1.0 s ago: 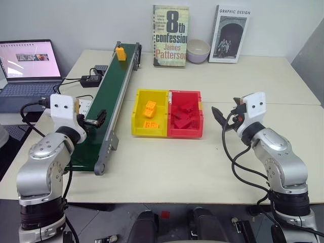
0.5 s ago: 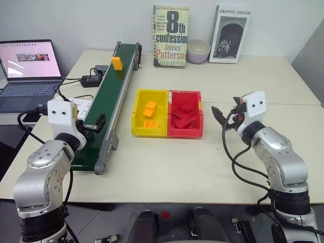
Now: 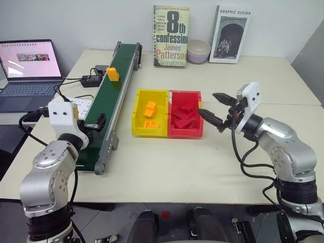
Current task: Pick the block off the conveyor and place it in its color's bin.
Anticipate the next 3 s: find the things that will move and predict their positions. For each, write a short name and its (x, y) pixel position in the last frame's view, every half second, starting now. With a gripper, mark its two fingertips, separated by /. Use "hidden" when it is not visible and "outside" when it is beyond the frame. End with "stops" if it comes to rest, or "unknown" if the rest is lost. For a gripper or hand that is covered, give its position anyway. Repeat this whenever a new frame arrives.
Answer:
yellow-orange toy block: (113, 74) (108, 87) (101, 103) (94, 116) (87, 120) (135, 93) (147, 117)
left gripper: (104, 114)/(75, 110) (107, 110)/(79, 107) (110, 112)/(84, 109) (106, 114)/(84, 112) (98, 114)/(85, 113) (149, 94)/(139, 89) (161, 106)/(150, 97)
right gripper: (197, 109)/(212, 94) (185, 130)/(192, 107) (182, 136)/(188, 111) (181, 130)/(188, 106) (181, 128)/(189, 104) (184, 131)/(195, 107) (185, 133)/(197, 110)

